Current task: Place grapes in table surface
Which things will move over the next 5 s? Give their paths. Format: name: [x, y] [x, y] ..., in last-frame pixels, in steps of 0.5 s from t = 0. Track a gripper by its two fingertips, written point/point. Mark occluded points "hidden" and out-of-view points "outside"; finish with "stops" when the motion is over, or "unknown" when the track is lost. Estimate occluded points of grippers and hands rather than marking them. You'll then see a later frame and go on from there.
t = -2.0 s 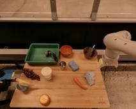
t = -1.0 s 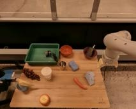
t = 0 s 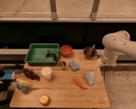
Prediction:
robot's right gripper: [97, 68]/[114, 65] [86, 65]/[101, 61] [75, 63]/[88, 59] [73, 63]/[87, 58] [71, 63]/[84, 58] [55, 63]/[67, 58] [41, 69]/[52, 62] [39, 71]/[49, 63] [34, 70]/[43, 62] [32, 72]/[40, 65] [32, 72]/[40, 65]

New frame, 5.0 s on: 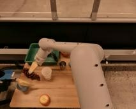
bunch of dark red grapes: [31, 74] [31, 74] [31, 74] [31, 74] [31, 74] [31, 74] [30, 75] [29, 77] [29, 79] stops
robot's right gripper: [32, 72]/[40, 65] [28, 71]/[36, 64] [27, 71]/[34, 65] [26, 73]/[33, 67] [25, 76]/[31, 70] [25, 76]/[31, 70] [26, 75]/[30, 71] [24, 74]/[31, 68] [25, 76]/[32, 69] [27, 74]/[33, 68] [27, 74]/[33, 69]

